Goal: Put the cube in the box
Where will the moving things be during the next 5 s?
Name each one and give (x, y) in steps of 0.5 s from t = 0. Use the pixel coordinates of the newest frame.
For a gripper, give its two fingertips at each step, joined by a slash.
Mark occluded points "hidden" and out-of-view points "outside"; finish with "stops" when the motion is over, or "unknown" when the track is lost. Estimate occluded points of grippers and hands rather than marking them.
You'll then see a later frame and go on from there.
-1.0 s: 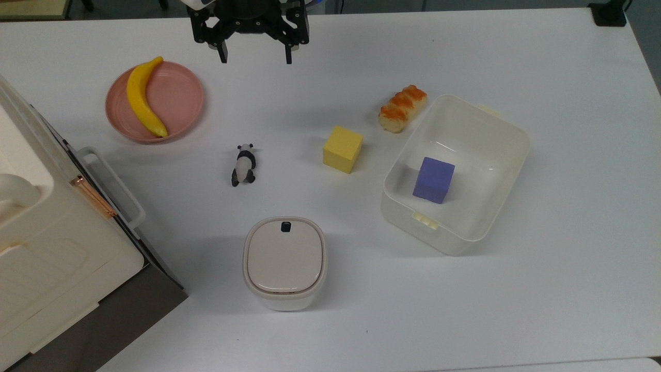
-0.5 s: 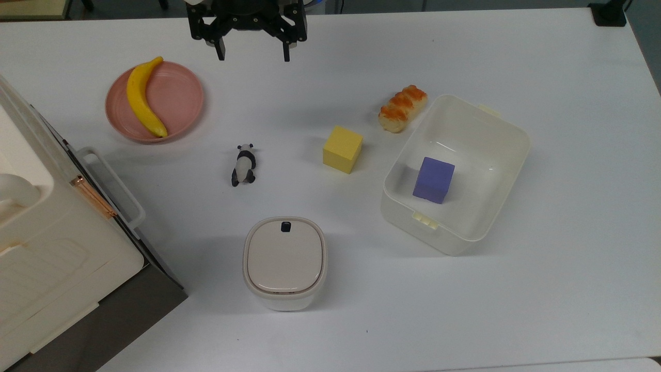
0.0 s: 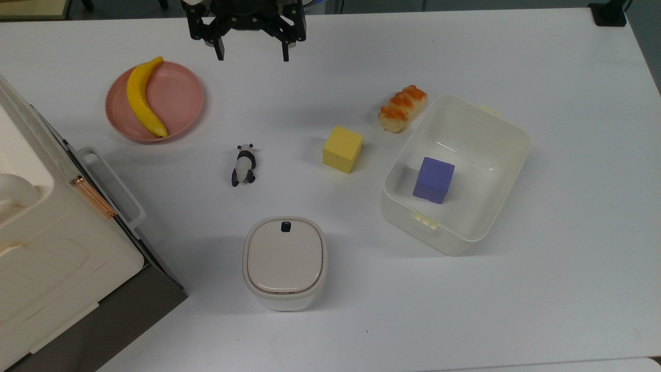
yellow cube: (343, 150) (343, 150) (343, 150) (343, 150) (343, 150) (343, 150) (343, 150) (343, 150) (343, 150) (336, 143) (362, 120)
black two-finger gripper: (221, 60)/(286, 61) (221, 59)/(286, 60) (221, 60)/(286, 61) (226, 61)/(291, 61) (244, 70)/(306, 63) (271, 99)/(324, 83) (300, 133)/(342, 109) (329, 159)/(360, 130) (335, 164)/(353, 140) (328, 153)/(345, 130) (352, 129)/(372, 107)

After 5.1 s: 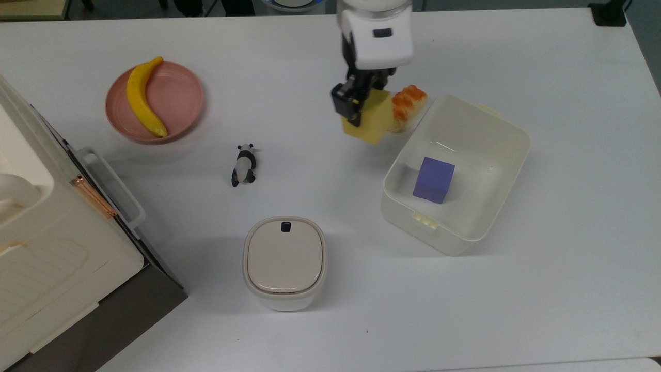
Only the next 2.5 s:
yellow cube: (368, 116) (429, 150) (448, 196) (444, 212) stops
black two-finger gripper: (357, 124)/(378, 102) (415, 149)/(439, 121) (424, 164)/(456, 131) (380, 132)/(424, 109) (300, 83)/(362, 83) (258, 83)/(320, 89)

